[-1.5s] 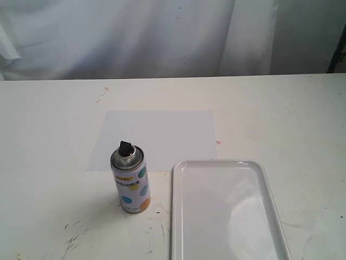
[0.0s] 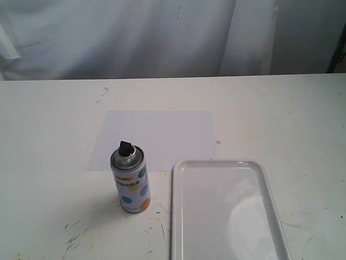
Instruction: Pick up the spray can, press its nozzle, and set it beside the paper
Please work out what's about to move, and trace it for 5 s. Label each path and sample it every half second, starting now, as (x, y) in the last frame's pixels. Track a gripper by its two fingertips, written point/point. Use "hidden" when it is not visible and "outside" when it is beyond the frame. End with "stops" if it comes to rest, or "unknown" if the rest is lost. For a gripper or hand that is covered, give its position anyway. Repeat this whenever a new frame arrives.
robot's left gripper: outside outside outside outside (15, 122)/(15, 122) (45, 166)/(45, 166) (58, 174)/(58, 174) (55, 168)/(67, 176) (48, 161)/(81, 181) (86, 172)/(109, 198) (105, 167)/(122, 194)

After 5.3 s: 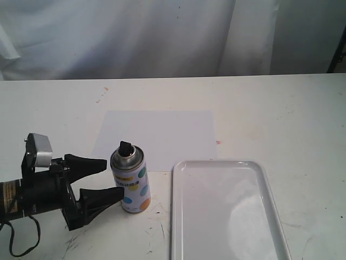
spray can with colored dots: (131, 178) (134, 179) (135, 178) (135, 177) (135, 175) (135, 175) (135, 175) (136, 176) (138, 176) (140, 171) (140, 171)
robot's left gripper: (111, 165)/(126, 192) (142, 152)/(156, 185) (141, 153)/(156, 179) (139, 150)/(155, 175) (134, 125)/(152, 152) (133, 126)/(152, 153) (134, 127)/(152, 154) (134, 127)/(152, 154) (143, 139)/(156, 169) (138, 131)/(155, 157) (141, 140)/(156, 167)

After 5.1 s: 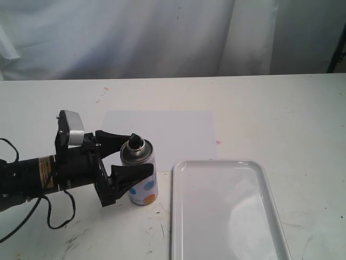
spray can with colored dots: (140, 171) (138, 166) (138, 165) (138, 164) (137, 161) (110, 128) (85, 100) (101, 99) (106, 98) (105, 114) (102, 113)
robot's left gripper: (141, 142)/(156, 169) (136, 148)/(154, 170) (144, 139)/(160, 163) (148, 150)/(160, 171) (148, 149)/(159, 167) (119, 118)/(136, 133) (89, 88)/(110, 104) (98, 84)/(120, 101) (102, 83)/(127, 98) (108, 99)/(121, 124) (109, 94)/(119, 120)

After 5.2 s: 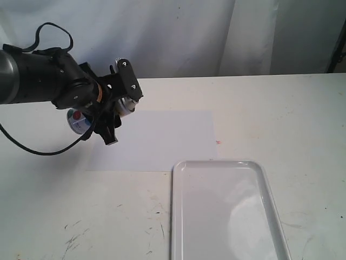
spray can with colored dots: (101, 112) (93, 111) (96, 116) (97, 119) (97, 119) (97, 119) (99, 117) (103, 115) (106, 116) (111, 116) (117, 119)
robot's left gripper: (108, 97)/(117, 122) (97, 96)/(108, 121) (99, 94)/(109, 119) (100, 103)/(110, 128) (100, 103)/(110, 127) (100, 103)/(111, 127) (104, 105)/(114, 129) (106, 99)/(116, 124) (109, 100)/(119, 125) (115, 100)/(124, 125) (121, 102)/(131, 127)
robot's right gripper: outside outside outside outside outside (261, 113)/(261, 113) (204, 119)/(204, 119) (169, 102)/(169, 102) (145, 106)/(145, 106) (143, 105)/(143, 105) (138, 110)/(138, 110)

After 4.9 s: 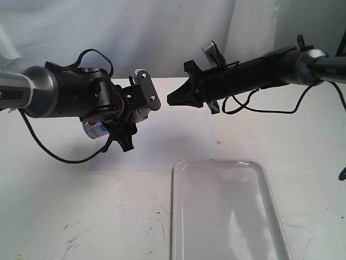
spray can with colored dots: (117, 118) (117, 121) (116, 122) (115, 123) (115, 123) (103, 104) (122, 85) (141, 65) (171, 91) (203, 128) (230, 159)
robot's left gripper: (121, 102)/(130, 127) (122, 107)/(131, 131) (122, 108)/(131, 132) (121, 108)/(130, 133) (121, 108)/(130, 133) (103, 98)/(121, 116) (101, 65)/(126, 78) (121, 59)/(147, 73) (165, 56)/(194, 67) (229, 96)/(250, 120) (240, 146)/(256, 173)
robot's right gripper: (140, 109)/(140, 109) (132, 113)/(132, 113) (127, 115)/(127, 115) (126, 117)/(126, 117) (130, 121)/(130, 121) (187, 87)/(187, 87) (282, 7)/(282, 7) outside outside outside outside

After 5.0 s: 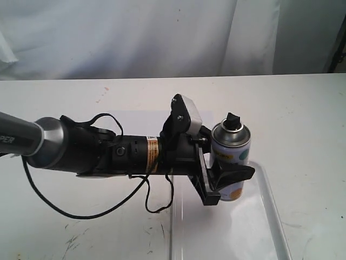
spray can with colored dots: (230, 159) (236, 159) (234, 163) (234, 166) (232, 167) (228, 162) (226, 159) stops
robot's left gripper: (240, 146)/(256, 173) (247, 147)/(261, 172) (244, 151)/(258, 175) (245, 154)/(257, 181) (243, 153)/(259, 180) (242, 143)/(259, 169) (238, 66)/(252, 90) (147, 21)/(147, 21) (102, 58)/(102, 58) (87, 53)/(87, 53) (68, 53)/(68, 53)

